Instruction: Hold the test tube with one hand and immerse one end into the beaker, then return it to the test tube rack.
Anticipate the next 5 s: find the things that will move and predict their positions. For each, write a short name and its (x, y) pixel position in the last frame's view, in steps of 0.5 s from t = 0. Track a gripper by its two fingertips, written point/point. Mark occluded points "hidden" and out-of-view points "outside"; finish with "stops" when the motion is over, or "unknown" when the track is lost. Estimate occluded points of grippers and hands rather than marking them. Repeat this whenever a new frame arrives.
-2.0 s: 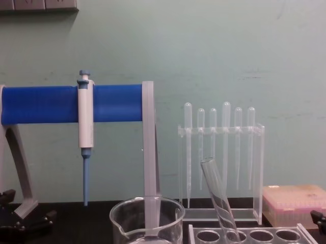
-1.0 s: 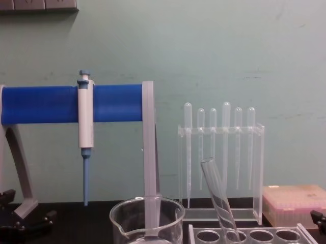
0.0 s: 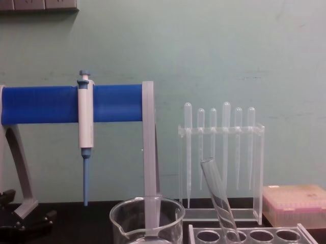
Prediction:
glass test tube: (225, 217) (225, 217) (225, 217) (225, 217) (226, 215) (234, 187) (243, 150) stops
robot's right gripper: outside (296, 217)/(324, 179) (209, 217)/(238, 180) (196, 208)/(222, 180) (199, 200)/(212, 187) (214, 162)/(221, 157) (228, 110)/(237, 108) stops

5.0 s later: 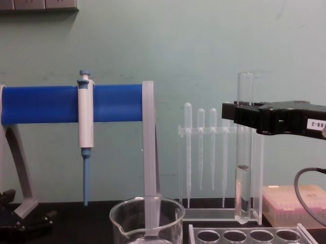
glass test tube: (244, 148) (244, 148) (244, 148) (244, 148) (244, 148) (244, 148) (244, 148) (205, 127) (158, 143) (149, 199) (149, 212)
robot's right gripper: (228, 112)/(236, 110) (228, 112)/(236, 110) (228, 112)/(236, 110) (228, 112)/(236, 110) (228, 112)/(236, 110) (228, 112)/(236, 110) (228, 112)/(236, 110) (186, 90)/(195, 88) (131, 107)/(141, 104) (125, 179)/(134, 174) (130, 188)/(139, 183)

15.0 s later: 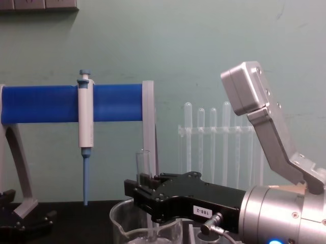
glass test tube: (149, 212) (149, 212) (149, 212) (149, 211) (154, 196) (185, 142) (219, 127) (228, 166) (229, 190) (226, 203) (226, 213)
robot's right gripper: (130, 187)/(139, 182) (130, 187)/(139, 182) (130, 187)/(139, 182) (130, 187)/(139, 182) (130, 167)/(139, 162) (138, 76)/(148, 74) (208, 95)/(216, 93) (212, 137)/(220, 134) (208, 159)/(216, 155) (203, 178)/(211, 173) (198, 191)/(213, 182)

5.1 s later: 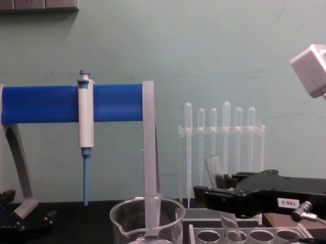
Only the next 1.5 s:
robot's right gripper: (200, 193)/(216, 182) (260, 212)/(287, 187) (311, 194)/outside (306, 201)/outside

